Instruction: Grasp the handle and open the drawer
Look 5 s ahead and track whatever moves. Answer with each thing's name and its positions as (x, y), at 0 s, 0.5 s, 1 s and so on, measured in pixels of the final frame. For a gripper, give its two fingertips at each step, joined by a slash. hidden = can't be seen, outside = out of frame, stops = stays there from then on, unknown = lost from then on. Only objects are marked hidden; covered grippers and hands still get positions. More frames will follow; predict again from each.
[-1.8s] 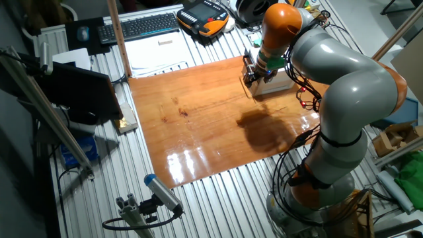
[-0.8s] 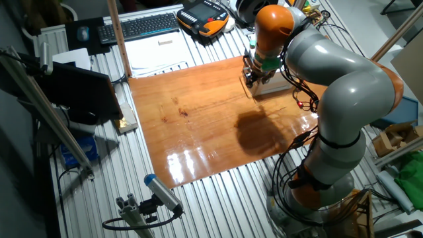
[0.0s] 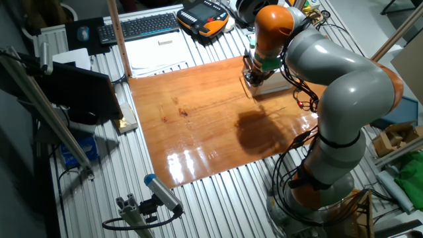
gripper: (254, 85)/(255, 85) (254, 85)/(254, 85) (252, 84)/(252, 84) (251, 84)/(251, 84) (248, 82)/(248, 82) (248, 80)/(248, 80) (246, 78)/(246, 78) stops

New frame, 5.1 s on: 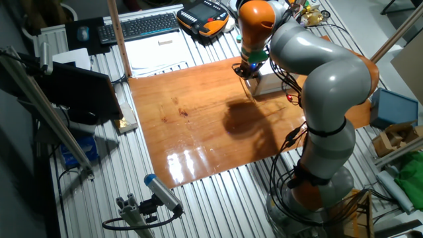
gripper: (245, 78)/(245, 78) (245, 78)/(245, 78) (243, 76)/(243, 76) (241, 75)/(241, 75) (239, 73)/(241, 73) (237, 71)/(241, 70) (239, 69)/(242, 68) (241, 68)/(246, 67) stops

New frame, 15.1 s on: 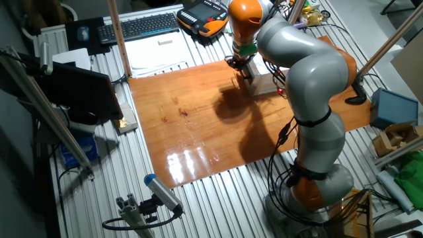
white drawer with dark handle: (262, 66) (261, 66) (260, 66) (260, 67) (258, 67) (257, 67) (256, 67) (254, 68) (254, 68) stops
gripper: (237, 69)/(238, 69) (236, 69)/(237, 69) (235, 69)/(236, 69) (234, 69)/(235, 69) (233, 70)/(234, 69) (231, 70)/(232, 70) (230, 71)/(231, 70) (229, 71)/(230, 70) (228, 71)/(229, 70) (227, 71)/(228, 71) (225, 72)/(226, 71)

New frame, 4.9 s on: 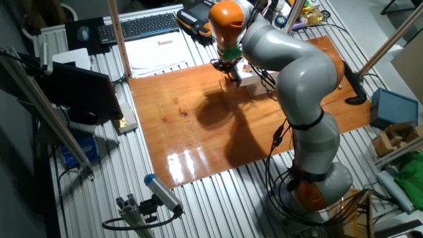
white drawer with dark handle: (251, 69) (250, 70) (248, 70) (248, 70) (246, 71) (245, 71) stops
gripper: (225, 71)/(226, 71) (223, 72)/(224, 72) (222, 72)/(223, 72) (222, 73)/(222, 73) (221, 73)/(221, 73) (219, 74)/(220, 74) (218, 74)/(218, 74) (217, 75)/(218, 75) stops

